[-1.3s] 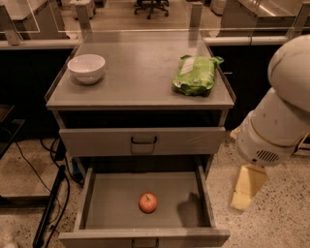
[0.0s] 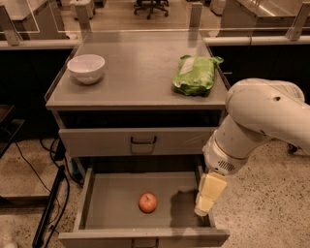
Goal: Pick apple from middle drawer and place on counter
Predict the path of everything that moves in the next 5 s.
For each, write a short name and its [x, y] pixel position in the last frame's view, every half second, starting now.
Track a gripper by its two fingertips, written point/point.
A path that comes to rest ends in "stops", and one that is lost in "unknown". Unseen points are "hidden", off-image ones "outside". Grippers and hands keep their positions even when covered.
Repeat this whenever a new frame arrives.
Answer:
robot gripper with yellow fingers: [201, 212]/[204, 149] [194, 217]/[198, 155] [186, 220]/[191, 160] [178, 222]/[184, 165] [169, 224]/[177, 170] [159, 225]/[169, 175] [157, 227]/[168, 178] [153, 225]/[163, 180] [149, 223]/[159, 182] [144, 221]/[155, 182] [139, 219]/[151, 182]

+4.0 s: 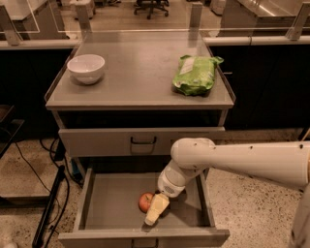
robot gripper with yellow fingers: [149, 223]/[159, 182] [144, 221]/[155, 182] [139, 219]/[151, 182] [138, 218]/[150, 181] [136, 216]/[148, 181] [135, 216]/[148, 183] [133, 218]/[147, 186] [135, 219]/[148, 188] [138, 217]/[150, 187] stops

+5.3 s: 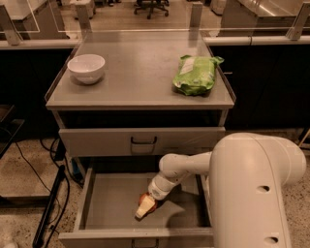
red apple: [148, 202] [147, 204] [147, 204] [147, 203] [148, 198] [150, 197] [154, 197] [152, 193] [151, 188] [150, 183] [148, 177]
robot gripper with yellow fingers: [139, 216]/[150, 189] [141, 213]/[148, 195] [141, 212]/[148, 197] [141, 210]/[148, 195] [141, 204]/[148, 190] [143, 204]/[149, 189] [146, 205]/[153, 189] [144, 202]/[151, 186] [143, 198]/[150, 180] [142, 192]/[149, 174] [140, 187]/[147, 169]

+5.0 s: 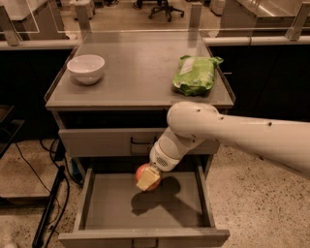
red apple: [148, 177] [147, 167] [147, 155] [149, 143] [151, 135] [152, 127] [153, 111] [155, 105] [159, 91] [158, 86] [155, 82]
robot gripper with yellow fingers: [140, 187]/[147, 169] [139, 178]/[146, 159] [140, 165]/[147, 147] [141, 153]/[148, 134] [143, 145]/[150, 126] [144, 138]/[151, 119] [145, 122]/[152, 103] [147, 115]/[154, 96] [151, 100]/[158, 81] [150, 95]/[157, 77] [148, 90]/[155, 73]

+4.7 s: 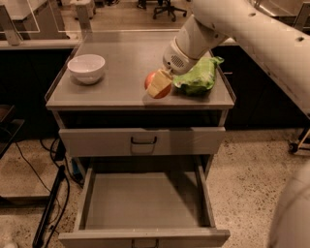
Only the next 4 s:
red apple: [158, 85] [154, 80] [151, 75] [147, 73] [143, 76] [139, 77] stops
robot gripper with yellow fingers: [150, 93]/[157, 76] [147, 88]/[153, 72] [143, 83]/[150, 67] [140, 80]/[146, 65] [136, 82]/[143, 68] [132, 84]/[139, 70] stops

